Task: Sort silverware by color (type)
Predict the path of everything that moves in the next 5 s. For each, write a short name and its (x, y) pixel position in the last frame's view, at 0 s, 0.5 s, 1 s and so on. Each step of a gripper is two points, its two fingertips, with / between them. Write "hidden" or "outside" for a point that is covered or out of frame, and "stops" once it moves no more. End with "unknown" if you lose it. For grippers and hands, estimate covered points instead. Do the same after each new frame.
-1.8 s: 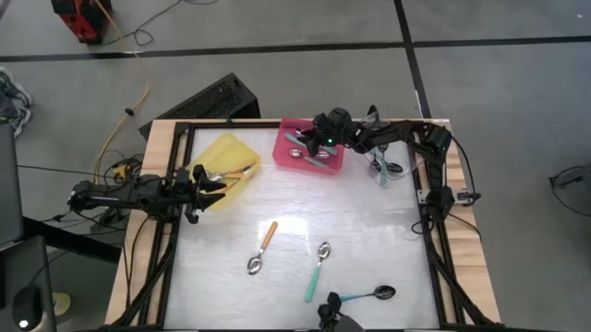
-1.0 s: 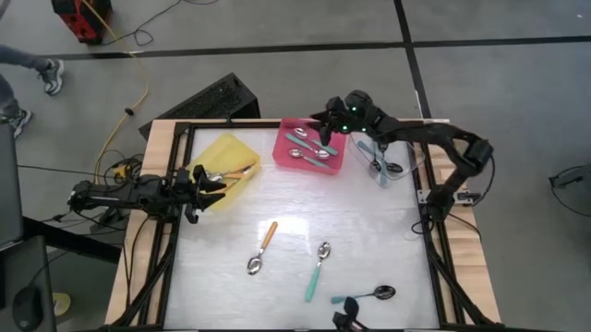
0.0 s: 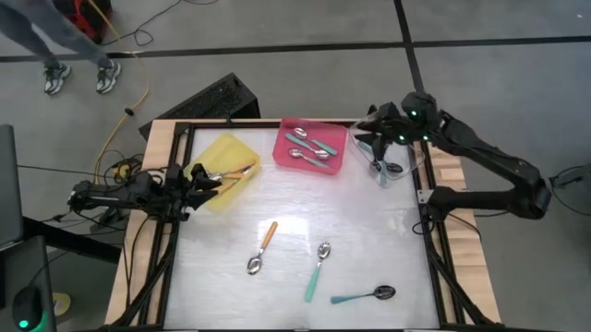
robot's right gripper: (353, 136)/(357, 128) (382, 143)/(386, 134) (396, 167)/(397, 158) (381, 182)/(381, 172) (372, 194)/(369, 184) (364, 198)/(363, 189) (357, 207)/(355, 199) (339, 223)/(339, 214) (325, 241)/(326, 231) (330, 270)/(330, 257) (346, 285)/(347, 270)

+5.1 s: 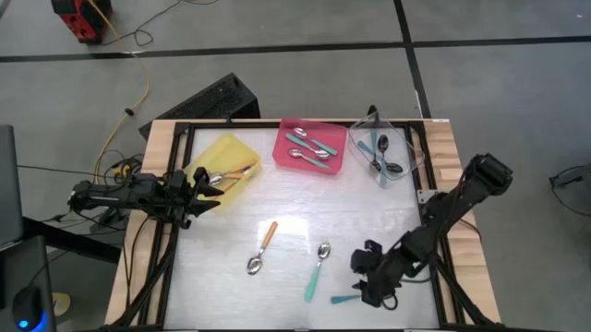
blue-handled spoon with dark bowl: (366, 295) (366, 295) (366, 295) (366, 295) (365, 295) (362, 291) (358, 287) (355, 282) (351, 277) (358, 249) (366, 220)
robot's right gripper: (351, 287)/(353, 272) (358, 295)/(358, 280) (361, 303)/(360, 287) (364, 305)/(365, 290) (369, 300)/(368, 289) (367, 291)/(367, 289) (362, 286)/(362, 285) (353, 284)/(353, 283) (350, 278)/(350, 277) (357, 253)/(357, 251) (364, 221)/(364, 220)

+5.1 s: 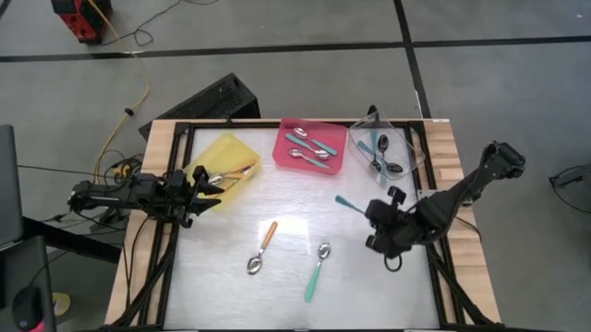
blue-handled spoon with dark bowl: (368, 215) (366, 188) (368, 176) (378, 158) (379, 152) stops
robot's right gripper: (365, 215)/(366, 214) (364, 188)/(365, 187) (367, 177)/(368, 176) (378, 160)/(378, 159) (380, 155)/(380, 154) (383, 151)/(384, 151) (378, 147)/(379, 147) (377, 147)/(377, 147) (373, 147)/(374, 147) (374, 148)/(375, 148) (374, 153)/(374, 153)

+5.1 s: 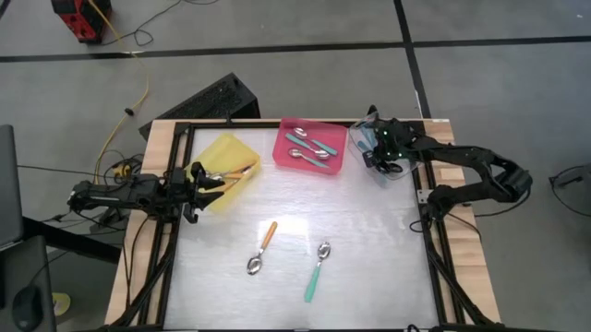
robot's right gripper: (373, 153)/(374, 152) (374, 152)/(376, 151) (372, 152)/(377, 150) (373, 144)/(378, 142) (368, 131)/(371, 128) (361, 178)/(359, 173) (343, 208)/(342, 200) (320, 235)/(318, 228) (312, 236)/(310, 228) stops

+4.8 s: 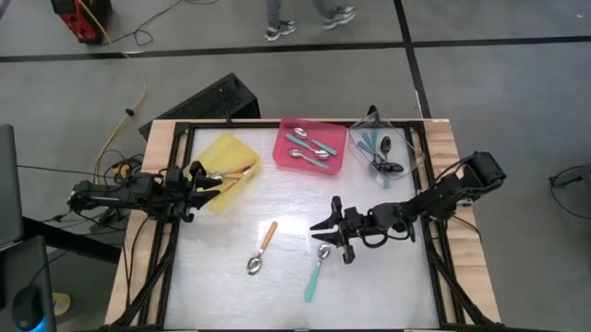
robot's right gripper: (311, 236)/(310, 229) (312, 236)/(310, 228) (311, 231)/(310, 224) (308, 204)/(308, 197) (309, 186)/(311, 180) (311, 190)/(312, 184) (314, 215)/(313, 208) (314, 223)/(313, 216) (315, 235)/(313, 221) (309, 246)/(307, 231) (299, 278)/(296, 262)

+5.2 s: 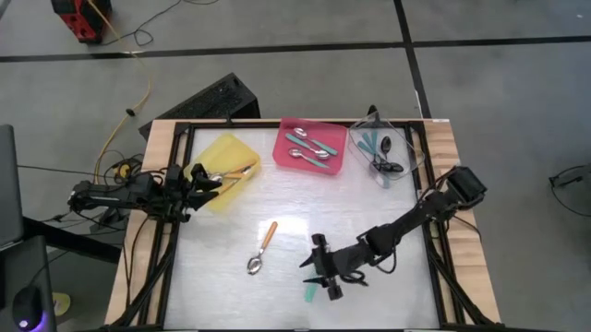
robot's right gripper: (303, 282)/(299, 267) (301, 285)/(296, 270) (310, 278)/(304, 265) (314, 275)/(305, 264) (314, 272)/(306, 261) (306, 267)/(301, 254) (314, 269)/(306, 258) (323, 274)/(311, 265) (320, 276)/(309, 267) stops

